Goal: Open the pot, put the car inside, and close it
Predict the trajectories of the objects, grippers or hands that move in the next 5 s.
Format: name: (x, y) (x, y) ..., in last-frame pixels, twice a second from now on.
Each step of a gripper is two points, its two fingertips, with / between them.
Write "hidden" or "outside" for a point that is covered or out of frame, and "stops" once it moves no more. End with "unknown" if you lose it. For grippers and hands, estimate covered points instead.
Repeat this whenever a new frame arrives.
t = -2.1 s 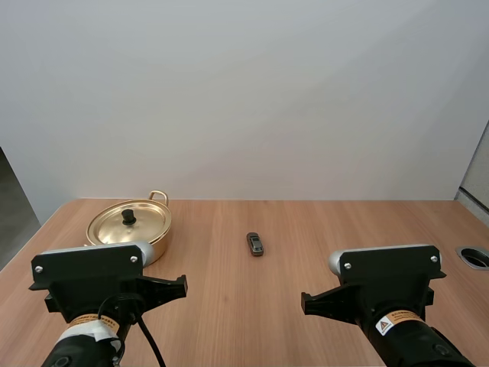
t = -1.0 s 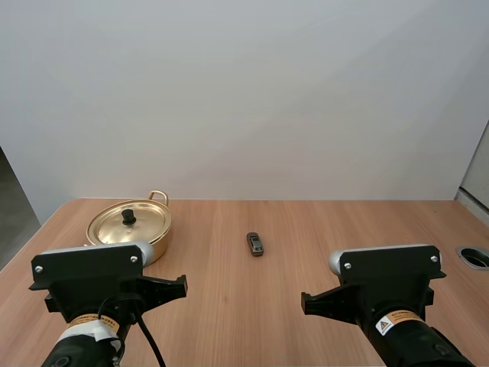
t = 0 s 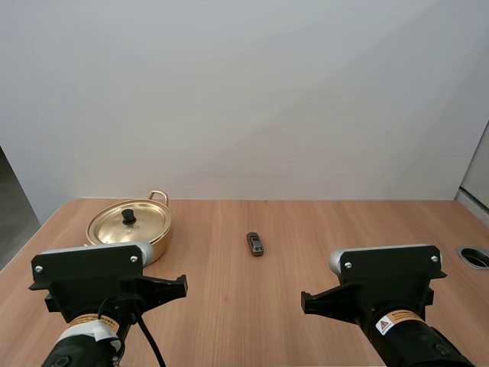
gold pot lid with black knob: (128, 224) (128, 224) (128, 224) (128, 224) (128, 224) (128, 224) (128, 224) (128, 224) (128, 221) (124, 205) (121, 188)
robot's left gripper: (141, 261)/(141, 261) (135, 239)/(135, 239) (92, 103)/(92, 103) (106, 182)/(106, 182) (95, 211)/(123, 217) (96, 189)/(140, 200) (121, 205)/(157, 214) (111, 200)/(147, 207) (115, 210)/(149, 218) (119, 214)/(147, 220) (123, 207)/(137, 208)
robot's right gripper: (346, 273)/(346, 273) (356, 247)/(356, 247) (381, 162)/(381, 162) (352, 137)/(352, 137) (297, 215)/(326, 209) (275, 210)/(314, 204) (271, 224)/(308, 219) (268, 234)/(305, 227) stops

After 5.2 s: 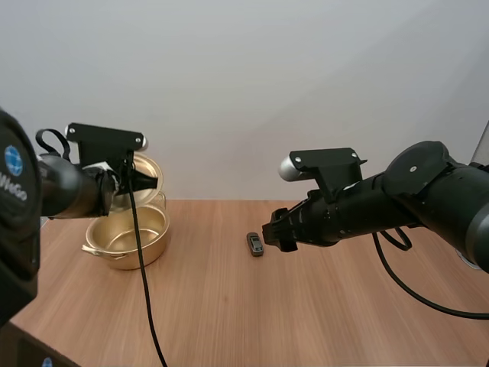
gold pot lid with black knob: (119, 182) (95, 135) (73, 144) (66, 152) (69, 158) (72, 164) (60, 174) (38, 186) (15, 198) (17, 201) (19, 203)
small dark toy car: (255, 244) (255, 244) (255, 244) (255, 244) (255, 244) (255, 244) (240, 237) (215, 225) (191, 213) (168, 215) (145, 217)
robot's left gripper: (117, 173)/(132, 175) (86, 118)/(105, 121) (57, 122)/(82, 125) (49, 130)/(76, 134) (51, 146)/(78, 150) (58, 147)/(85, 150) (60, 143)/(86, 146) (42, 118)/(73, 124) outside/(19, 159) outside/(18, 169) outside/(25, 169)
robot's right gripper: (267, 237)/(304, 230) (267, 238)/(301, 230) (252, 252)/(279, 239) (250, 244)/(275, 235) (243, 262)/(267, 248) (245, 260)/(268, 246) (248, 266)/(259, 260) (232, 248)/(243, 242) (194, 224)/(203, 218) (148, 227)/(158, 217) (143, 224)/(152, 216)

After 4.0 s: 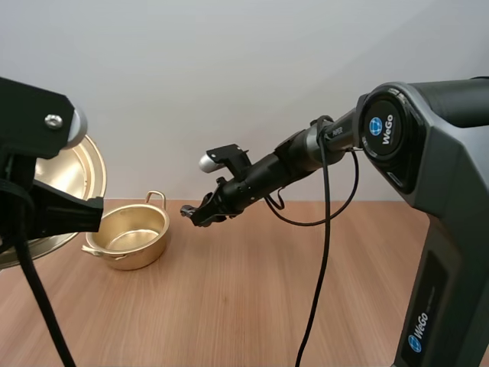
gold pot lid with black knob: (15, 198) (17, 201) (19, 203) (20, 206) (17, 209) (17, 209) (21, 213) (34, 217) (81, 222) (111, 218) (129, 209)
small dark toy car: (191, 213) (168, 215) (145, 217) (118, 218) (122, 228) (127, 219) (137, 228) (146, 235) hidden hidden (146, 235)
robot's left gripper: outside/(19, 159) outside/(18, 169) outside/(25, 169) outside/(24, 169) outside/(21, 171) outside/(21, 171) outside/(21, 172) (5, 183)/(37, 189) (88, 225)/(108, 228) (98, 172)/(115, 175) (129, 197)/(143, 200)
robot's right gripper: (194, 224)/(203, 218) (148, 227)/(158, 217) (143, 224)/(152, 216) (123, 227)/(132, 219) (127, 236)/(136, 227) (130, 225)/(140, 217) (122, 229)/(144, 212) (163, 159)/(189, 147) (249, 125)/(276, 124) (280, 90)/(312, 94) (276, 72)/(312, 77)

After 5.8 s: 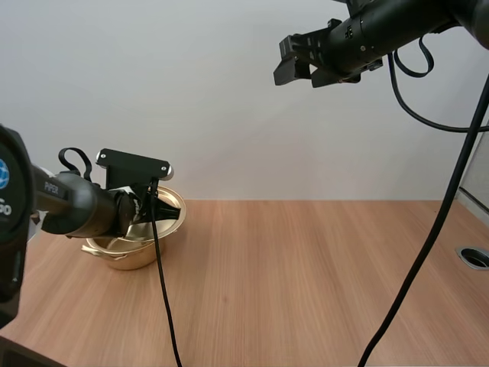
gold pot lid with black knob: (142, 213) (131, 216) (133, 225) (131, 218) (127, 221) (122, 225) (126, 227) (134, 229) stops
robot's left gripper: (142, 201)/(156, 204) (129, 203)/(144, 205) (131, 213)/(145, 215) (130, 206)/(144, 207) (114, 212)/(128, 212) (115, 214)/(129, 215) (125, 214)/(139, 216) (120, 214)/(155, 220) (118, 195)/(153, 204) (113, 167)/(149, 178) (110, 119)/(111, 119)
robot's right gripper: (279, 75)/(316, 79) (280, 76)/(317, 79) (280, 76)/(317, 79) (280, 76)/(317, 80) (280, 76)/(317, 79) (278, 74)/(315, 78) (275, 71)/(312, 76) (276, 72)/(312, 76) (276, 72)/(313, 77) (289, 85)/(326, 85) (314, 86)/(315, 86)

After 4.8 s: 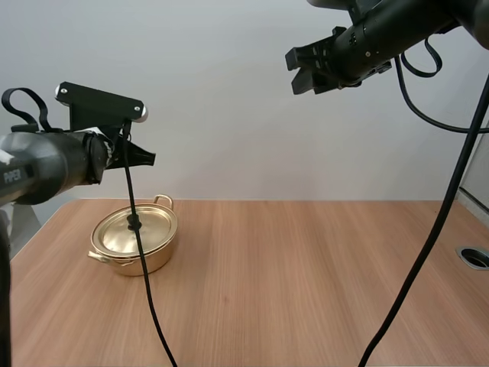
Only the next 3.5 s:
robot's left gripper: (115, 144)/(121, 146) (94, 73)/(94, 73) (102, 86)/(102, 86) (143, 173)/(144, 173) (140, 233)/(140, 233) (143, 261)/(143, 261) stops
robot's right gripper: (295, 85)/(320, 85) (335, 81)/(335, 81) (360, 105)/(360, 105) (344, 169)/(344, 169) (364, 222)/(364, 222) (341, 244)/(341, 244) (327, 277)/(327, 277) (332, 274)/(332, 274)

